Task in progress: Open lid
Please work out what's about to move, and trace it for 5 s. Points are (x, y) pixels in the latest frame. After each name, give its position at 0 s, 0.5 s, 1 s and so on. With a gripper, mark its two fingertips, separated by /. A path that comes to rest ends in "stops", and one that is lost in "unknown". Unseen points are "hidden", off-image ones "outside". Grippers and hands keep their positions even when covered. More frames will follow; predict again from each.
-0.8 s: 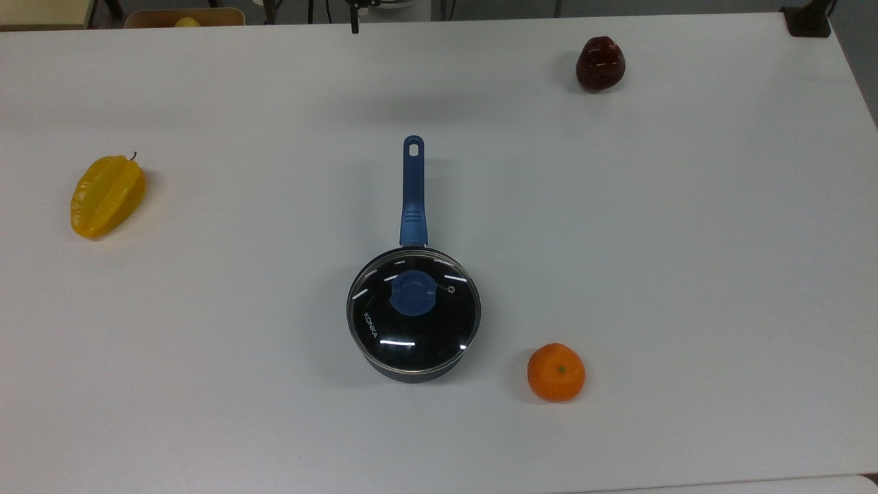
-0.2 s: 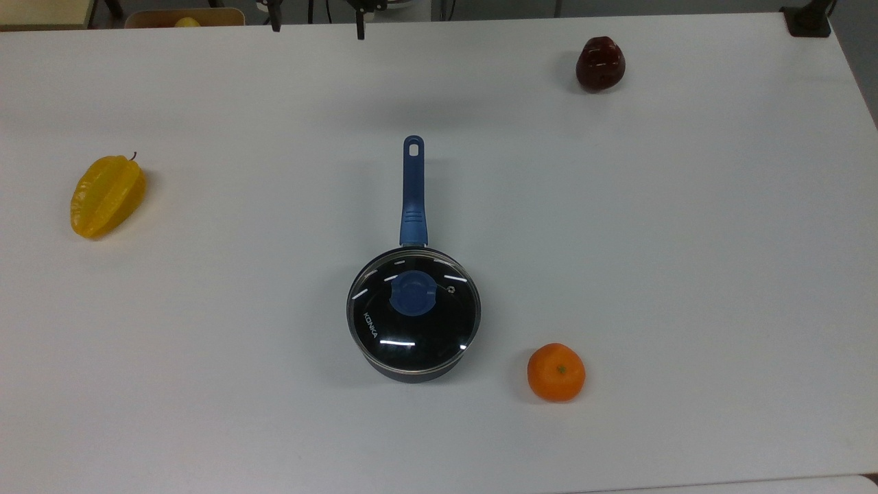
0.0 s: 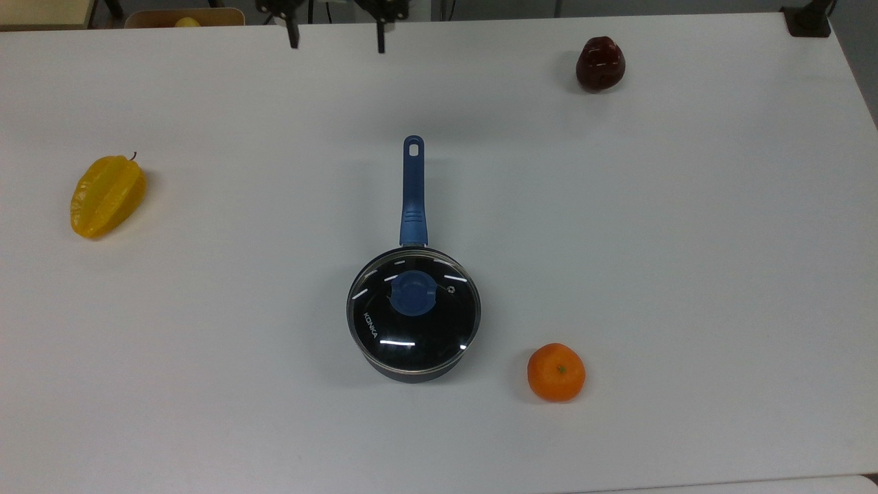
glass lid with blue knob: (413, 309) (413, 309) (413, 309) (413, 309) (413, 309) (411, 309) (410, 308) (385, 288) (305, 215) (310, 203) (314, 202)
gripper: (298, 45)/(376, 49) (364, 159)/(441, 155) (377, 251)/(451, 248) (377, 279)/(447, 276) (383, 291)/(439, 289) (386, 294)/(437, 292) (389, 295)/(435, 293) (373, 275)/(421, 275) (280, 195)/(323, 202) (284, 179)/(322, 186) (293, 187)/(330, 193)

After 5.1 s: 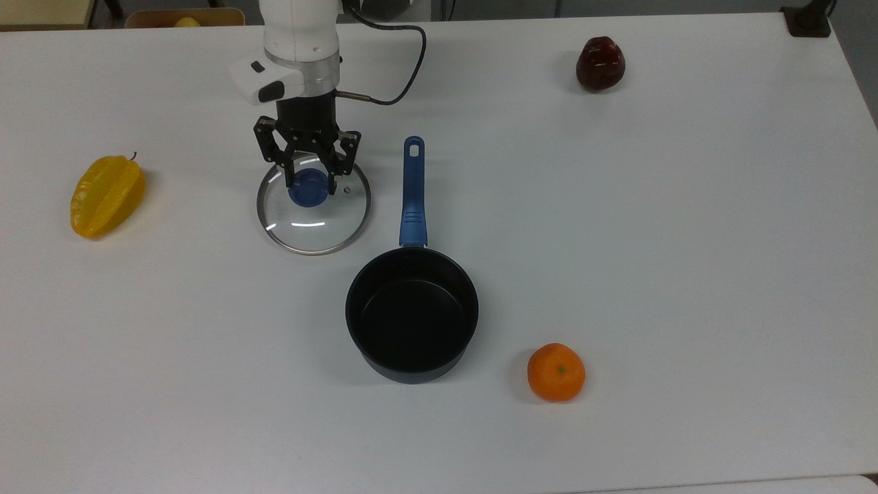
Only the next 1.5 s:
gripper: (294, 186)/(331, 193) (291, 177)/(339, 186) (266, 143)/(326, 157) (298, 66)/(370, 78)

